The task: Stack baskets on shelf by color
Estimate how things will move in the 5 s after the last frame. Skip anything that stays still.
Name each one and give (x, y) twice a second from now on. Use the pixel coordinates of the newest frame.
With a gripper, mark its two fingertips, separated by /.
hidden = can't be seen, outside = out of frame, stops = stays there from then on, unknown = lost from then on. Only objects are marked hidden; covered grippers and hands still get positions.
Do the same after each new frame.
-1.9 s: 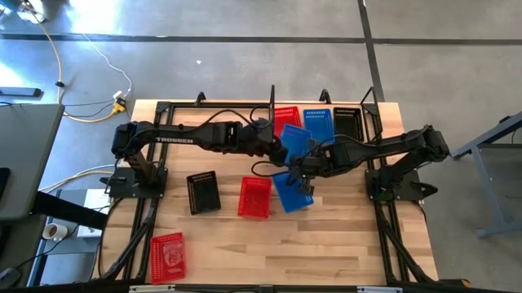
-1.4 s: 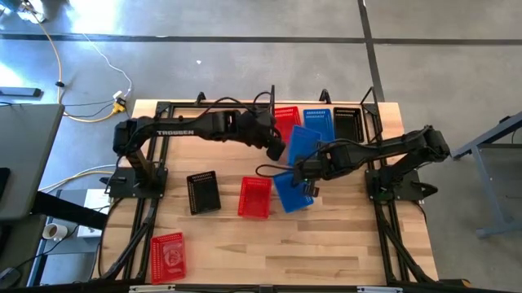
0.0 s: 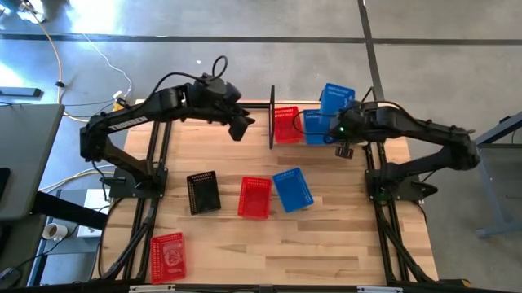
blue plastic basket: (335, 106) (325, 111) (319, 116) (319, 118) (320, 120) (319, 121) stops
robot's left gripper: (249, 114)/(254, 120) (246, 112)/(252, 117) (245, 109)/(251, 115) (245, 109)/(251, 115) (245, 109)/(251, 115) (245, 109)/(251, 115) (245, 109)/(251, 115) (244, 116)/(249, 123) (235, 130)/(240, 138) (226, 152)/(229, 160) (219, 155)/(223, 163)
robot's right gripper: (337, 128)/(337, 128) (327, 127)/(327, 127) (325, 134)/(325, 134) (326, 135)/(326, 135) (326, 138)/(326, 138) (324, 137)/(324, 137) (324, 140)/(324, 136) (323, 135)/(323, 130) (313, 158)/(315, 153) (286, 176)/(289, 173) (277, 178)/(281, 176)

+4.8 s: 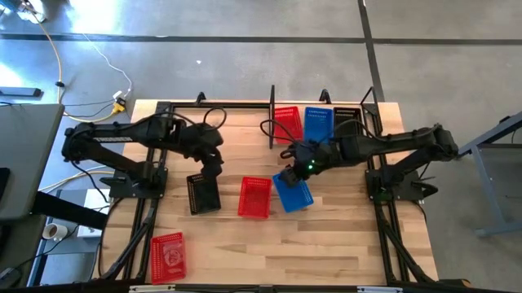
red plastic basket: (254, 198) (254, 198) (254, 198) (254, 198) (255, 198) (255, 199) (257, 201) (265, 176) (281, 136) (293, 115) (292, 118)
robot's right gripper: (278, 178)/(282, 176) (273, 186)/(277, 184) (270, 204)/(274, 202) (269, 210)/(273, 208) (265, 208)/(270, 206) (265, 205)/(268, 204) (266, 201)/(266, 201) (275, 177)/(275, 177) (293, 135)/(293, 135) (312, 110)/(312, 110) (311, 112)/(311, 112)

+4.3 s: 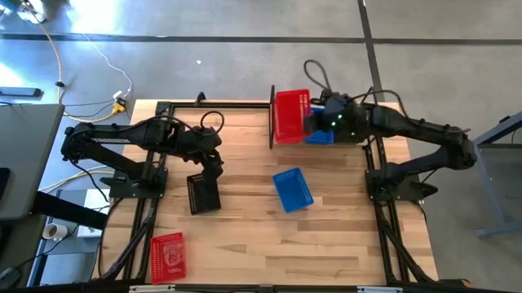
robot's left gripper: (219, 155)/(223, 163) (219, 155)/(223, 163) (219, 155)/(223, 163) (219, 155)/(223, 163) (219, 155)/(223, 163) (219, 155)/(223, 163) (219, 154)/(223, 163) (219, 154)/(223, 162) (219, 157)/(223, 165) (215, 173)/(218, 182) (197, 187)/(203, 194)
robot's right gripper: (304, 117)/(304, 117) (315, 109)/(315, 109) (305, 121)/(305, 121) (302, 123)/(302, 123) (300, 122)/(300, 122) (301, 126)/(301, 126) (301, 125)/(301, 125) (299, 122)/(302, 123) (299, 118)/(303, 118) (297, 126)/(300, 125) (291, 145)/(294, 143)

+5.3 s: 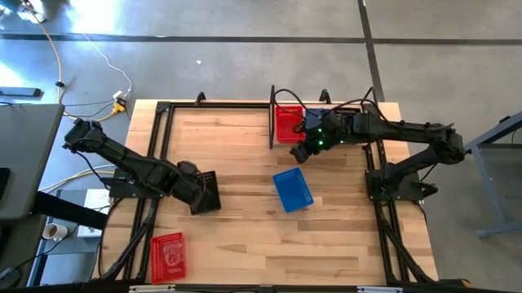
black plastic basket: (204, 192) (204, 192) (204, 192) (203, 193) (212, 190) (227, 177) (238, 165) (245, 163) (250, 165) (254, 166) (260, 164)
robot's left gripper: (188, 190)/(197, 194) (184, 192)/(193, 193) (184, 193)/(193, 192) (190, 193)/(192, 193) (200, 190)/(200, 190) (216, 176)/(216, 176) (227, 159)/(227, 159) (231, 160)/(231, 160) (234, 164)/(234, 164) (241, 162)/(241, 162) (248, 160)/(248, 160)
robot's right gripper: (290, 152)/(293, 150) (290, 160)/(293, 157) (290, 160)/(293, 157) (290, 165)/(292, 161) (291, 179)/(292, 174) (285, 193)/(284, 187) (277, 191)/(274, 181) (267, 196)/(264, 186) (260, 201)/(257, 192) (257, 196)/(255, 187) (260, 188)/(259, 179)

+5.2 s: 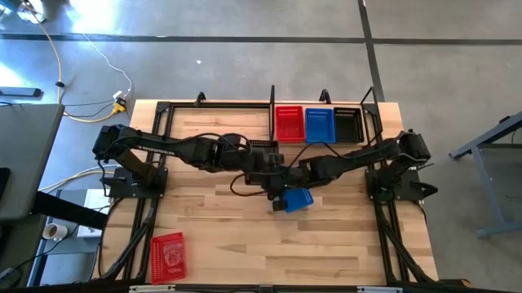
black plastic basket: (262, 163) (261, 162) (277, 164) (300, 152) (322, 139) (338, 130) (346, 127) (351, 125) (351, 121) stops
robot's left gripper: (249, 159)/(249, 159) (247, 158)/(250, 158) (245, 156)/(252, 157) (240, 138)/(246, 140) (239, 133)/(244, 136) (237, 127)/(243, 131) (240, 126)/(245, 129) (245, 123)/(251, 125) stops
robot's right gripper: (261, 186)/(260, 181) (263, 181)/(263, 181) (276, 181)/(276, 181) (284, 175)/(284, 175) (307, 153)/(307, 153) (333, 145)/(333, 145) (350, 145)/(350, 145) (351, 144)/(351, 144) (350, 139)/(350, 139) stops

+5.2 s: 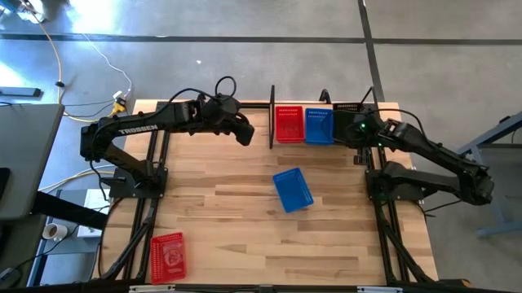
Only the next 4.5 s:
robot's left gripper: (245, 122)/(250, 126) (245, 122)/(250, 126) (245, 122)/(250, 126) (246, 123)/(251, 127) (246, 123)/(251, 127) (245, 121)/(250, 124) (243, 117)/(248, 121) (244, 118)/(249, 122) (238, 131)/(243, 135) (230, 163)/(233, 169)
robot's right gripper: (347, 140)/(347, 140) (347, 141)/(347, 139) (350, 136)/(350, 130) (350, 139)/(351, 134) (345, 152)/(347, 147) (341, 152)/(342, 147) (341, 150)/(343, 145) (343, 148)/(346, 143) (342, 153)/(344, 149) (329, 157)/(331, 153)

